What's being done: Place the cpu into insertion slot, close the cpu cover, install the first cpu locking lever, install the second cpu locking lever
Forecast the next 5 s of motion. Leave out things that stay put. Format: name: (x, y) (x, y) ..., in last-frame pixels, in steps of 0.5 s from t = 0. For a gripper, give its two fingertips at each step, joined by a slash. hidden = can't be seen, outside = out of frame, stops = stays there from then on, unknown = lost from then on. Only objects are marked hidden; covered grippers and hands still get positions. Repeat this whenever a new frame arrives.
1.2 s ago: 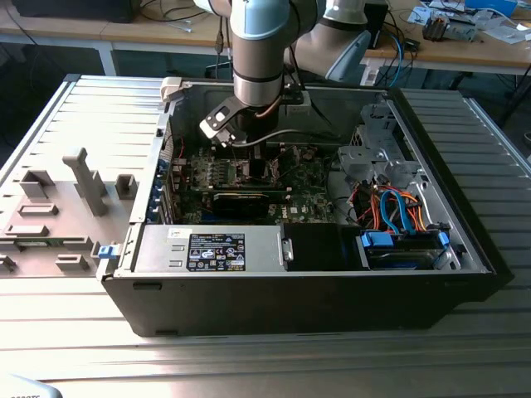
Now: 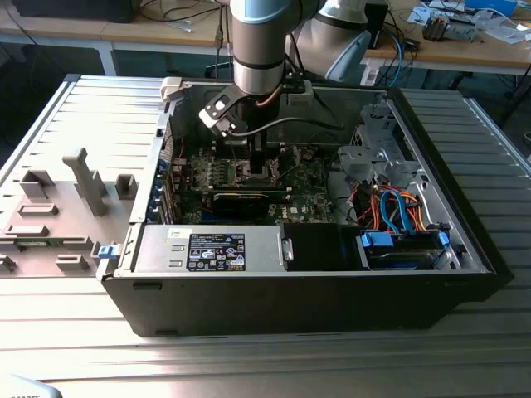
gripper: (257, 173)/(256, 158) (256, 167)/(256, 165) (256, 166)/(256, 166) (256, 166)/(256, 166) (258, 166)/(258, 166) (259, 166)/(259, 166) (259, 162)/(259, 162) (259, 159)/(259, 159) (260, 157)/(260, 157) (260, 154)/(260, 154) (260, 150)/(260, 150)

